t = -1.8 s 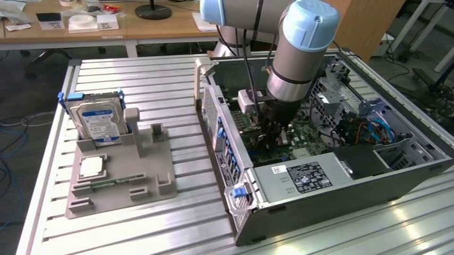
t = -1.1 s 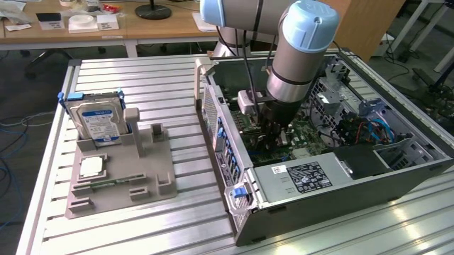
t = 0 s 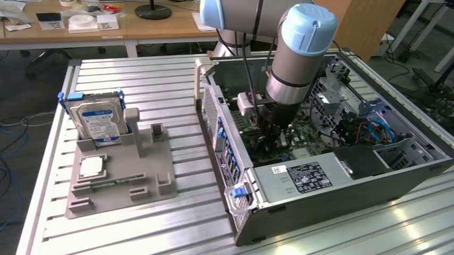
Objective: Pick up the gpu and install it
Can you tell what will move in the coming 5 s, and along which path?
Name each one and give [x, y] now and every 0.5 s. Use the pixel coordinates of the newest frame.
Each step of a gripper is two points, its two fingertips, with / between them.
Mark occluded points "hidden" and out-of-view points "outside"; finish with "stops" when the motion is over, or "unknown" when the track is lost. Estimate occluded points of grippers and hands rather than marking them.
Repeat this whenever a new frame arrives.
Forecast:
gripper: [262, 147]/[265, 153] [262, 148]/[264, 154] [262, 148]/[264, 154] [262, 148]/[264, 154] [262, 145]/[266, 155] [264, 141]/[268, 151] [265, 137]/[270, 147] [267, 132]/[272, 143] [269, 128]/[274, 139] [270, 129]/[273, 137] [271, 132]/[272, 134]

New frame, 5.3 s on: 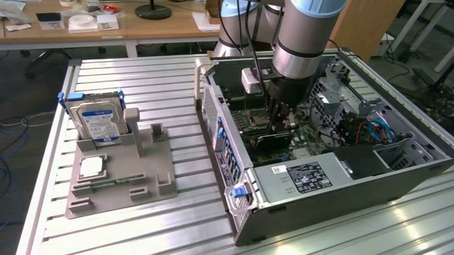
gripper: [271, 133]/[271, 133] [271, 132]/[271, 133] [271, 132]/[271, 132] [271, 132]/[271, 132] [271, 132]/[271, 132] [269, 132]/[270, 132] [266, 132]/[266, 132] [261, 133]/[261, 133] [260, 133]/[261, 133] [257, 134]/[257, 134] [255, 134]/[255, 135]

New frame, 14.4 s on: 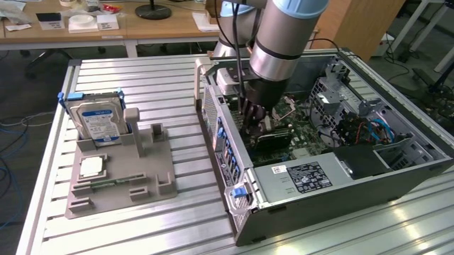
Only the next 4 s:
gripper: [244, 136]/[244, 136] [244, 136]/[244, 136] [244, 137]/[244, 137] [243, 137]/[243, 138] [244, 137]/[244, 138] [245, 135]/[245, 135] [246, 134]/[247, 135] [250, 134]/[250, 134] [256, 133]/[256, 133]

